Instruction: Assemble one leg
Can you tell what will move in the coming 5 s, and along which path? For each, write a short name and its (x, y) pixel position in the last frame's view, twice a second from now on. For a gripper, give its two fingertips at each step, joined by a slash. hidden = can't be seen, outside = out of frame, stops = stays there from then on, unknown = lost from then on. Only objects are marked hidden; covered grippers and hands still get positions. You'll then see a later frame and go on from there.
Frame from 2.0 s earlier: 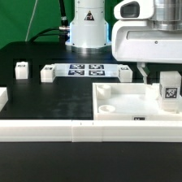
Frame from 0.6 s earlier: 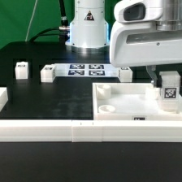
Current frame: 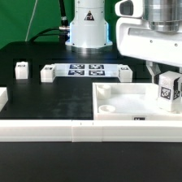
white table leg with tags: (169, 92) (171, 92) (171, 93) (170, 93) (171, 93) (171, 93) (171, 93) (171, 93) (171, 93) (171, 94) (171, 95)
robot gripper: (157, 81)/(180, 86) (162, 80)/(176, 89) (163, 79)/(176, 91) (162, 79)/(179, 94) (156, 79)/(180, 90) (155, 81)/(180, 87) (157, 83)/(180, 87) (160, 86)/(180, 87) (162, 85)/(179, 89) (164, 83)/(175, 91) (167, 81)/(171, 93)

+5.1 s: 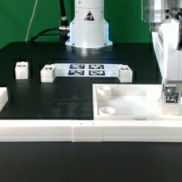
robot gripper: (167, 80)/(170, 93) (162, 81)/(175, 98) (153, 84)/(180, 94) (152, 86)/(180, 89) (157, 87)/(180, 89) (160, 88)/(180, 89) (158, 86)/(180, 90) (161, 83)/(177, 93) (164, 81)/(176, 95) (166, 79)/(175, 97) (162, 81)/(177, 96)

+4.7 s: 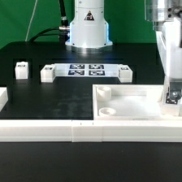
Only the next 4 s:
robot gripper: (167, 79)/(175, 97) (158, 83)/(179, 95) (151, 86)/(180, 92) (148, 88)/(180, 89) (156, 88)/(180, 89) (158, 87)/(180, 90) (160, 85)/(178, 92) (166, 83)/(174, 92) (172, 81)/(169, 93)

